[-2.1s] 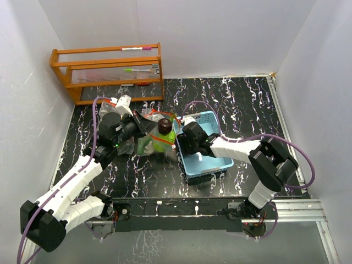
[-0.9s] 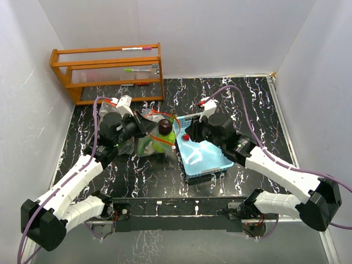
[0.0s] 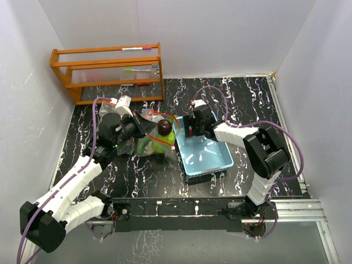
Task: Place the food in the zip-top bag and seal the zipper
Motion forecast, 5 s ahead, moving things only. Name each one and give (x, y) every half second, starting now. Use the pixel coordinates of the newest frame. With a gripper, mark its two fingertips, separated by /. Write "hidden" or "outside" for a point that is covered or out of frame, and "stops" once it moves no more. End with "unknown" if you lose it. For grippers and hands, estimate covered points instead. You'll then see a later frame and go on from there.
small red strawberry: (190, 132) hidden hidden hidden hidden hidden (169, 149) (170, 149) (170, 150) (170, 150) hidden
smooth green lime: (159, 146) (158, 147) (158, 147) (158, 147) (159, 145) (159, 145) (161, 146) (162, 147) (162, 147) (163, 146) (164, 142)
long green chili pepper: (167, 124) (166, 124) (166, 124) (166, 124) (167, 124) (169, 125) (170, 126) (170, 127) (171, 127) (167, 126) (159, 123)
robot's left gripper: (156, 123)/(157, 123) (155, 124)/(156, 124) (155, 124)/(156, 124) (155, 124)/(156, 124) (157, 123)/(158, 123) (160, 123)/(161, 123) (160, 123)/(161, 123) (160, 124)/(161, 123) (160, 124)/(161, 123) (151, 121)/(152, 121) (143, 121)/(144, 121)
robot's right gripper: (186, 132)/(200, 129) (187, 132)/(195, 130) (189, 132)/(195, 131) (184, 125)/(189, 122) (166, 141)/(170, 138) (158, 145)/(170, 133) (169, 137)/(184, 126) (182, 129)/(192, 127) (179, 127)/(185, 126) (183, 127)/(184, 127) (172, 125)/(173, 125)

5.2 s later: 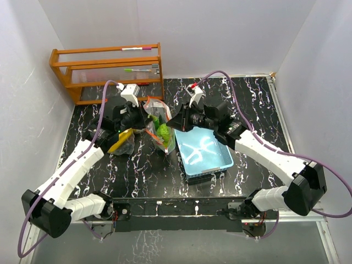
clear zip-top bag with orange zipper: (160, 126) (162, 123) (164, 123) (163, 122) (161, 119) (159, 118) (157, 117) (159, 121) (163, 130) (164, 135) (164, 139)
small red strawberry: hidden hidden (165, 143) (164, 142) (162, 141) hidden hidden hidden (153, 146) (152, 148) (152, 150)
bumpy green fruit: (163, 131) (164, 130) (165, 130) (163, 128) (160, 125) (158, 124) (156, 124) (154, 125) (156, 131) (157, 136) (159, 139)
smooth green lime: (165, 140) (165, 138) (165, 138) (165, 139) (166, 140) (166, 138) (165, 137) (156, 139) (156, 147) (160, 153) (158, 156)
long green chili pepper: (156, 122) (159, 117) (161, 114) (160, 112) (158, 110) (156, 108) (155, 108) (161, 112) (168, 120) (169, 125) (170, 131)
off-white food piece: hidden hidden hidden hidden hidden hidden hidden hidden (162, 153) (167, 158) (166, 160)
robot's left gripper: (152, 117)/(153, 117) (152, 122)/(154, 122) (130, 119)/(145, 121) (142, 139)/(153, 143) (145, 137)/(157, 141) (157, 139)/(169, 144) (152, 129)/(165, 131) (155, 130)/(156, 130) (149, 135)/(150, 135) (150, 142)/(151, 142) (152, 144)/(153, 145)
robot's right gripper: (166, 123)/(167, 123) (165, 126)/(166, 126) (173, 126)/(174, 126) (172, 113)/(173, 113) (170, 109)/(171, 109) (168, 105)/(168, 106) (167, 105)/(168, 106) (171, 107)/(171, 108) (183, 124)/(184, 125) (182, 126)/(191, 126) (165, 132)/(171, 113)

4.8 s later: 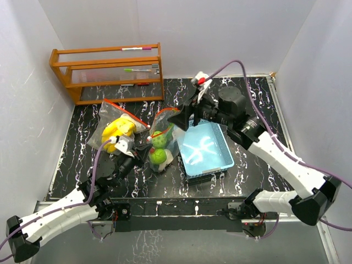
clear zip-top bag with orange zipper: (164, 139) (164, 140) (164, 141) (164, 143) (163, 146) (163, 148) (162, 149) (164, 150) stops
bumpy green fruit: (159, 139) (158, 140) (157, 140) (158, 141) (159, 141) (159, 143) (159, 144) (161, 146) stops
robot's right gripper: (167, 119)/(177, 107) (163, 142)/(162, 119) (154, 140)/(147, 119) (152, 147)/(145, 134) (152, 141)/(151, 140) (150, 136)/(150, 134) (154, 139)/(152, 127) (149, 138)/(144, 126) (151, 145)/(145, 134) (143, 148)/(141, 143) (143, 145)/(141, 141)

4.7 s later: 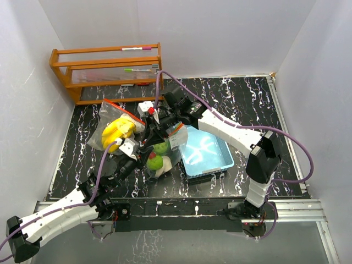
clear zip-top bag with orange zipper: (166, 151) (166, 150) (164, 150) (169, 146) (168, 147) (167, 149) (167, 150) (168, 151) (162, 151) (156, 152) (151, 151)
small red strawberry: (152, 156) (151, 155) (149, 154) hidden hidden hidden hidden (156, 151) (152, 150) (147, 150) (138, 149)
bumpy green fruit: (161, 147) (160, 146) (158, 147) (161, 142) (163, 142) (164, 145) (165, 146) (166, 147) (161, 147) (154, 147) (147, 147)
smooth green lime: (155, 162) (155, 162) (150, 162) (152, 157) (152, 158) (152, 160) (153, 161) (153, 161) (148, 161) (142, 161) (134, 161)
off-white food piece: (164, 166) (164, 166) (158, 167) (158, 164) (159, 164) (159, 166) (160, 167) (161, 168) (156, 168) (149, 168) (144, 169)
robot's left gripper: (153, 146)/(154, 147) (152, 146)/(153, 147) (150, 144)/(151, 145) (152, 141)/(161, 147) (145, 129)/(157, 139) (156, 133)/(166, 144) (162, 136)/(163, 138) (164, 136)/(165, 137) (160, 135)/(161, 136) (156, 135)/(157, 136) (144, 131)/(145, 132)
robot's right gripper: (143, 146)/(141, 142) (143, 143)/(142, 141) (150, 139)/(150, 137) (153, 131)/(152, 129) (153, 134)/(153, 132) (156, 136)/(155, 134) (159, 138)/(158, 136) (160, 139)/(159, 137) (158, 135)/(157, 133) (158, 135)/(157, 133) (163, 128)/(162, 126)

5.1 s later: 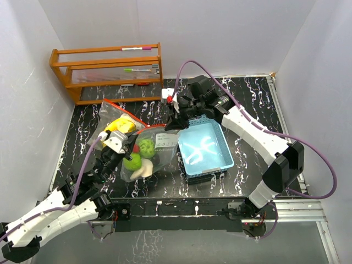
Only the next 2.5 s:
clear zip-top bag with orange zipper: (150, 151) (148, 140) (142, 141) (149, 136) (152, 148) (153, 170)
small red strawberry: (135, 148) (131, 138) hidden (145, 135) (143, 151) (145, 174)
dark purple round fruit: (155, 159) (152, 147) hidden (167, 141) (160, 145) (158, 153)
bumpy green fruit: (146, 147) (142, 137) (137, 139) (147, 136) (154, 148) (154, 167)
smooth green lime: (132, 161) (127, 147) hidden (141, 145) (136, 158) (135, 172)
long green chili pepper: (161, 145) (161, 131) hidden (171, 124) (163, 140) (161, 159)
off-white food piece: (144, 169) (138, 153) (129, 155) (140, 152) hidden hidden
robot's left gripper: (138, 129)/(139, 130) (126, 124)/(127, 125) (122, 121)/(123, 122) (138, 119)/(139, 119) (128, 118)/(152, 123) (117, 116)/(141, 119)
robot's right gripper: (165, 128)/(165, 126) (177, 125)/(177, 123) (181, 126)/(187, 111) (183, 115)/(195, 101) (190, 124)/(204, 113) (195, 128)/(212, 125)

